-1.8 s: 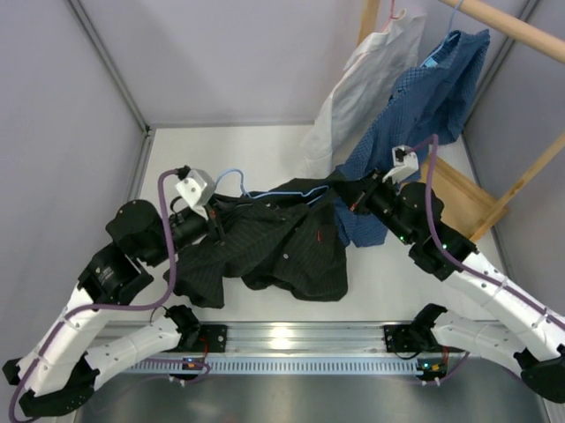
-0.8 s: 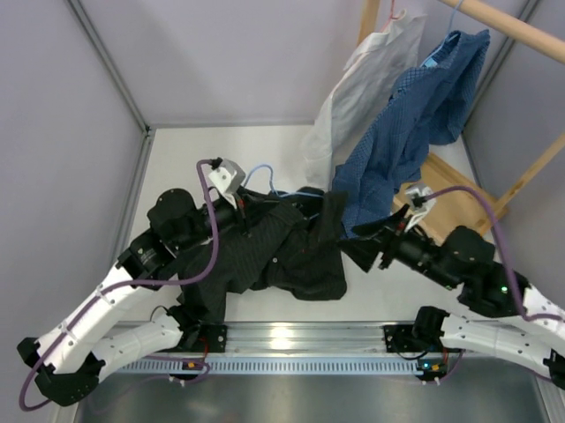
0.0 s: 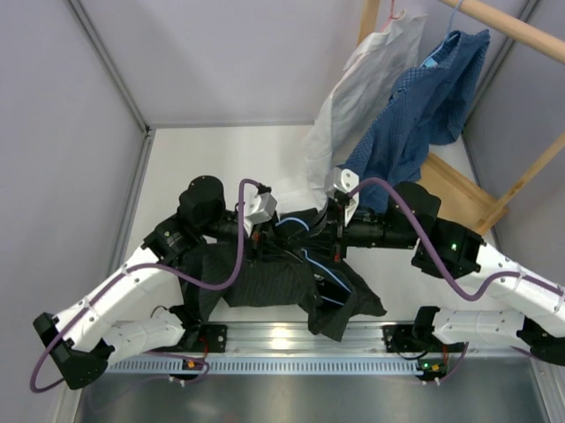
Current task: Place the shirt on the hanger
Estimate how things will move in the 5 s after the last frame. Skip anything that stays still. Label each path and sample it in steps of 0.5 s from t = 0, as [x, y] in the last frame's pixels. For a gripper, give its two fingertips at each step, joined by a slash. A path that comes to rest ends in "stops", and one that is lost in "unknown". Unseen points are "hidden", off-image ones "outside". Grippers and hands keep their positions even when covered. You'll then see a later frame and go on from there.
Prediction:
dark pinstriped shirt: [282, 274] [284, 254] [308, 249] [312, 243] [308, 237] [310, 240] [314, 262] [315, 269] stops
light blue wire hanger: [312, 263] [340, 247] [358, 235] [359, 225] [356, 217] [361, 216] [357, 241] [356, 248] [353, 249] stops
robot's left gripper: [305, 259]/[304, 260] [228, 178]/[258, 199] [260, 204]/[261, 204] [229, 192]/[229, 192] [228, 186]/[228, 186] [194, 172]/[225, 167] [307, 171]/[303, 208] [327, 209]/[313, 238] [328, 241]/[327, 241] stops
robot's right gripper: [289, 240]/[289, 239] [328, 214]/[328, 214] [363, 204]/[363, 203] [369, 211]/[370, 210] [357, 193]/[358, 192] [366, 183]/[367, 182] [358, 223]/[358, 222] [353, 231]/[353, 230] [349, 229]/[350, 228] [398, 267]/[406, 239] [374, 289]/[381, 262]

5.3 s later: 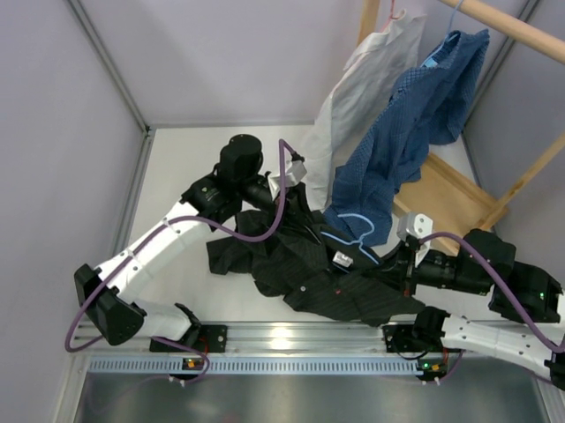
dark pinstriped shirt: [314, 270] [361, 243] [434, 235] [431, 245] [414, 241] [418, 218] [429, 215] [441, 211] [453, 204] stops
light blue wire hanger: [350, 250] [439, 214] [526, 189] [514, 177] [477, 152] hidden hidden hidden [542, 118] stops
robot's left gripper: [323, 241]/[323, 242] [285, 158]/[303, 187] [172, 178]/[209, 187] [187, 211]/[223, 217] [176, 209]/[212, 210] [161, 216]/[196, 209] [167, 217]/[201, 211] [167, 217]/[201, 211] [154, 220]/[188, 209] [124, 226]/[161, 212] [116, 250]/[154, 238]
robot's right gripper: [361, 270]/[361, 269] [440, 239]/[440, 238] [550, 215]/[550, 214] [520, 210]/[521, 210] [471, 156]/[472, 156] [515, 125]/[516, 126] [543, 129]/[545, 130] [514, 127]/[523, 132] [495, 151]/[545, 172] [480, 227]/[530, 239] [473, 247]/[522, 255]

